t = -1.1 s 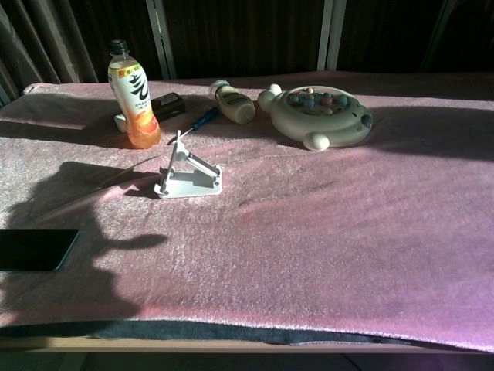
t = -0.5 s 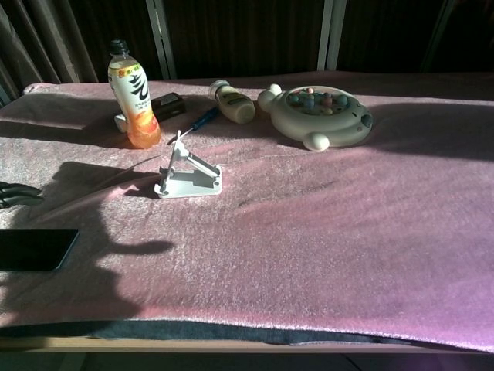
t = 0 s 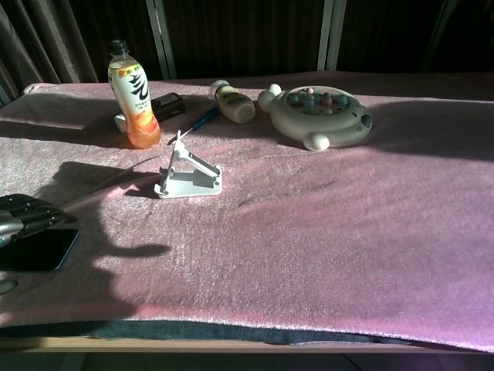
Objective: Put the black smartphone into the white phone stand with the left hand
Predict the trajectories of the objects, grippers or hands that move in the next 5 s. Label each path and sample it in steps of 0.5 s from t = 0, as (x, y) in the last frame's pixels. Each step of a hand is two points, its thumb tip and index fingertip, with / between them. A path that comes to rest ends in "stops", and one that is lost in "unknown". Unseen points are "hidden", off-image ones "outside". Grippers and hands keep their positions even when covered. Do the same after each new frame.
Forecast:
black smartphone: (20, 250) (20, 249) (24, 245) (36, 216) (67, 146) (112, 117) (147, 117) (159, 119) (166, 127) (169, 138) (171, 142)
left robot hand: (17, 283)/(78, 220) (18, 276)/(71, 224) (21, 269)/(69, 223) (39, 240)/(76, 190) (68, 162)/(91, 118) (114, 126)/(123, 99) (150, 123)/(150, 107) (163, 126)/(162, 109) (170, 133)/(168, 115) (173, 143)/(171, 124) (176, 146)/(175, 122)

